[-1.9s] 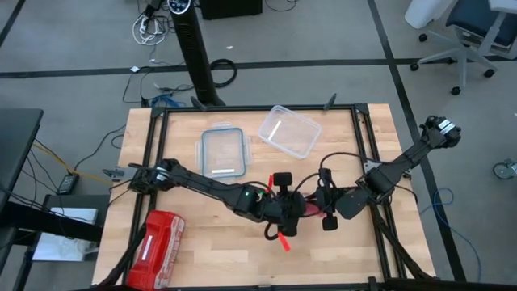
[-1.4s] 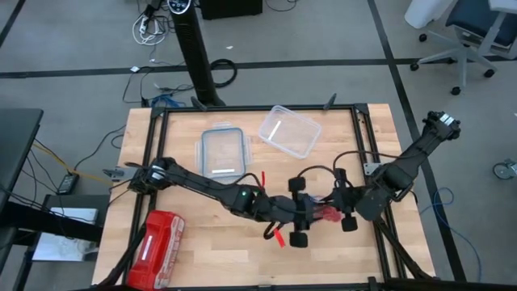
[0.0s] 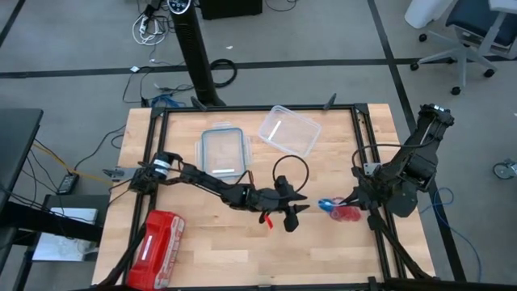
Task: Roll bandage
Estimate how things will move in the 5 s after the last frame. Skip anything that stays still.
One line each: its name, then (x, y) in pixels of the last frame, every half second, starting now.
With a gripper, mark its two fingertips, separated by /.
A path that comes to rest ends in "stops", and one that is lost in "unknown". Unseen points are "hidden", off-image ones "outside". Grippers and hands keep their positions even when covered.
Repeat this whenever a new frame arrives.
zip bag with red contents: (340, 210) (338, 209) (326, 204) (325, 207) (324, 209) (315, 203) (309, 198) (308, 196) (300, 187) (296, 176) (297, 187)
robot's left gripper: (307, 198)/(309, 206) (310, 200)/(310, 201) (304, 201)/(304, 201) (294, 204)/(294, 204) (293, 207)/(293, 207) (292, 206)/(292, 206) (305, 211)/(305, 211) (305, 207)/(305, 207) (287, 184)/(287, 184) (279, 172)/(279, 172) (281, 180)/(281, 180)
robot's right gripper: (340, 205)/(340, 205) (339, 204)/(339, 204) (338, 206)/(338, 206) (327, 195)/(327, 195) (325, 192)/(325, 192) (325, 197)/(324, 196) (325, 192)/(325, 192) (322, 192)/(322, 191) (314, 189)/(314, 189) (299, 172)/(299, 170) (306, 184)/(305, 181)

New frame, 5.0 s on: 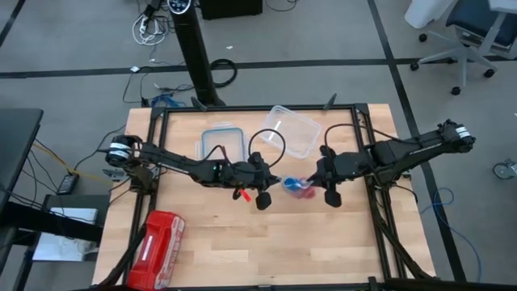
zip bag with red contents: (297, 187) (289, 186) (283, 184) (276, 174) (273, 163) (279, 173) (286, 183) (288, 189) stops
robot's right gripper: (306, 184)/(305, 181) (308, 192)/(307, 185) (293, 189)/(292, 179) (284, 196)/(283, 186) (282, 189)/(283, 179) (290, 188)/(291, 179) (298, 194)/(298, 185) (302, 193)/(303, 184) (303, 197)/(304, 188) (299, 198)/(300, 189) (298, 193)/(299, 190)

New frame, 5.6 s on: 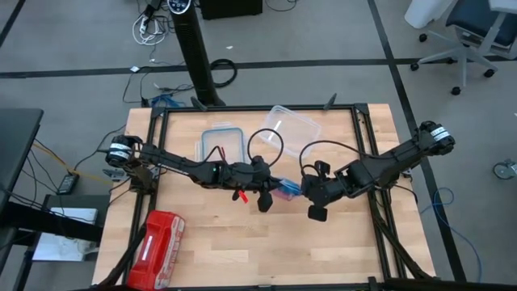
robot's left gripper: (284, 183)/(284, 183) (284, 183)/(284, 183) (285, 182)/(285, 182) (289, 190)/(289, 190) (274, 182)/(274, 182) (274, 181)/(274, 181) (273, 177)/(273, 177) (273, 176)/(273, 176) (274, 184)/(275, 190) (277, 181)/(278, 195) (282, 187)/(282, 201)
robot's right gripper: (304, 195)/(305, 194) (309, 198)/(309, 196) (313, 198)/(314, 190) (315, 200)/(317, 192) (311, 198)/(313, 190) (293, 199)/(294, 191) (293, 199)/(294, 192) (294, 197)/(295, 191) (298, 196)/(298, 196) (304, 192)/(304, 192) (301, 187)/(301, 187)

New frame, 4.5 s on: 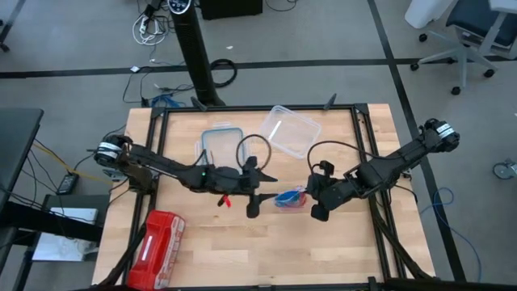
zip bag with red contents: (291, 198) (286, 191) (284, 188) (291, 189) (295, 193) (298, 196) (303, 199) (306, 200) (303, 199) (296, 196) (290, 195)
robot's left gripper: (277, 181)/(278, 195) (282, 187)/(282, 201) (283, 186)/(284, 200) (283, 179)/(285, 192) (285, 183)/(285, 189) (285, 191)/(285, 192) (288, 195)/(288, 196) (289, 196)/(288, 199) (285, 187)/(284, 198) (273, 185)/(272, 196) (270, 187)/(269, 197)
robot's right gripper: (304, 192)/(304, 192) (301, 187)/(301, 187) (297, 184)/(297, 184) (295, 184)/(295, 184) (292, 184)/(292, 184) (289, 189)/(289, 189) (287, 192)/(287, 192) (287, 191)/(287, 191) (290, 191)/(290, 191) (295, 190)/(295, 190) (295, 190)/(295, 190)

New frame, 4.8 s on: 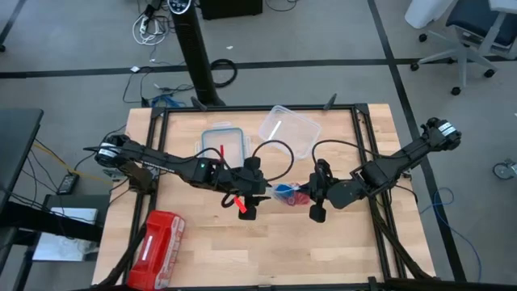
zip bag with red contents: (292, 195) (288, 196) (284, 196) (278, 198) (276, 199) (275, 198) (283, 197) (285, 194) (281, 192) (280, 191) (286, 194)
robot's left gripper: (271, 187)/(270, 197) (272, 183)/(272, 191) (271, 188)/(271, 188) (268, 192)/(268, 192) (268, 191)/(268, 191) (271, 188)/(271, 188) (270, 184)/(270, 187) (281, 177)/(282, 189) (289, 178)/(290, 189) (287, 177)/(288, 185) (289, 184)/(289, 186)
robot's right gripper: (296, 190)/(296, 190) (294, 192)/(294, 192) (296, 193)/(296, 192) (296, 198)/(297, 192) (296, 199)/(297, 194) (294, 200)/(294, 195) (294, 197)/(294, 197) (295, 192)/(295, 192) (291, 189)/(291, 189) stops

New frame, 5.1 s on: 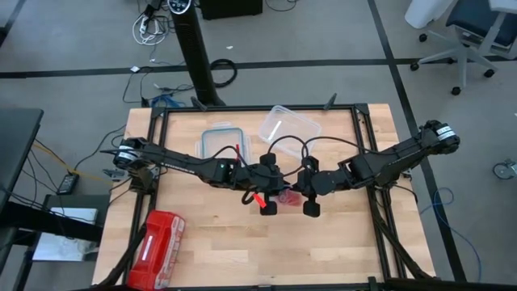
robot's left gripper: (289, 185)/(289, 186) (284, 185)/(284, 186) (272, 185)/(272, 186) (264, 190)/(264, 191) (260, 192)/(260, 194) (268, 185)/(268, 196) (264, 187)/(264, 192) (261, 190)/(261, 192) (258, 194)/(258, 196) (250, 189)/(250, 200) (258, 197)/(258, 209)
robot's right gripper: (290, 188)/(290, 188) (291, 189)/(291, 189) (292, 190)/(292, 190) (293, 190)/(293, 190) (293, 190)/(293, 190) (294, 191)/(294, 190) (293, 191)/(293, 191) (293, 191)/(293, 191) (293, 191)/(293, 191) (294, 191)/(294, 191) (303, 186)/(303, 186)

